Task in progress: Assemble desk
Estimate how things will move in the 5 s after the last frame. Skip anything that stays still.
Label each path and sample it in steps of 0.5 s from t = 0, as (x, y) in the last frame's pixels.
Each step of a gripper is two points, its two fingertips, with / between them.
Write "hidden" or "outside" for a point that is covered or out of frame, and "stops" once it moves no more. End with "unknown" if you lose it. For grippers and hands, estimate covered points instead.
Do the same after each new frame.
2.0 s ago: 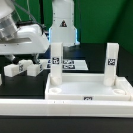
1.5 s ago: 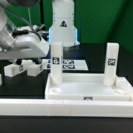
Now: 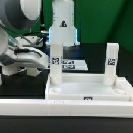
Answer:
white desk leg with tags: (37, 68) (37, 68) (36, 62) (36, 57) (34, 55) (29, 55) (24, 58) (23, 57) (24, 56) (35, 53) (54, 52)
gripper: (24, 68)/(39, 69) (25, 68)/(41, 68) (30, 68)/(36, 68) (27, 63)/(34, 63) (25, 55)/(33, 54) (19, 54)/(28, 52) (14, 52)/(24, 51) (14, 46)/(26, 45) (13, 46)/(24, 46) (32, 38)/(45, 38) (44, 35)/(57, 36)

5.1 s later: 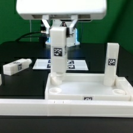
white desk leg with tags: (59, 52) (60, 52) (87, 58) (113, 64) (124, 67) (124, 67) (123, 69) (123, 70) stops
gripper: (51, 36)/(64, 36) (56, 36)/(69, 37) (95, 47)/(108, 46) (110, 49)/(123, 48) (119, 51)/(131, 51) (121, 52)/outside (117, 53)/(130, 53) (119, 56)/(131, 56) (119, 56)/(132, 56) (119, 57)/(132, 57) (110, 51)/outside

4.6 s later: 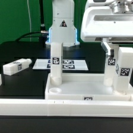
white desk leg with tags: (123, 70) (123, 70) (123, 70) (123, 70) (123, 70) (123, 70) (123, 70) (122, 70) (120, 70) stops
gripper: (116, 57)/outside (110, 48)/outside (108, 44)/outside (111, 51)/outside (107, 56)/outside (112, 58)/outside (119, 58)/(132, 58) (118, 58)/(131, 59) (116, 57)/(128, 59) (118, 57)/(125, 60) (114, 57)/(131, 62)

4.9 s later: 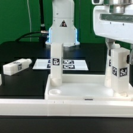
white desk top: (87, 89) (87, 89) (87, 89) (86, 89) (85, 89) (83, 88) (84, 88) (85, 89) stops
gripper: (115, 57)/(130, 62) (111, 57)/outside (111, 59)/outside (109, 60)/outside (112, 60)/(130, 59) (115, 60)/(127, 60) (113, 60)/(126, 61) (115, 60)/(124, 62) (116, 61)/(123, 63) (108, 60)/(131, 64) (104, 61)/outside

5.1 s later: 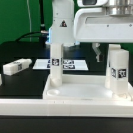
white desk leg with tags: (119, 73) (118, 73) (117, 73) (116, 73) (116, 73) (117, 74) (119, 74) (121, 74) stops
white desk top: (85, 89) (84, 89) (82, 88) (81, 88) (83, 88) (84, 89) (85, 89) stops
gripper: (104, 61)/outside (104, 61)/(132, 61) (110, 61)/(125, 61) (111, 61)/(124, 62) (110, 62)/(122, 63) (112, 62)/(122, 64) (116, 61)/(122, 64) (118, 60)/(123, 66) (115, 60)/(131, 66) (112, 60)/outside (109, 61)/outside

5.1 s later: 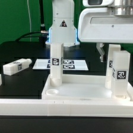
gripper: (108, 61)/outside (111, 62)/outside (116, 62)/(129, 62) (116, 62)/(129, 63) (119, 62)/(128, 64) (121, 62)/(128, 64) (112, 61)/outside (112, 62)/outside (112, 62)/outside (113, 63)/outside (118, 62)/(131, 62)

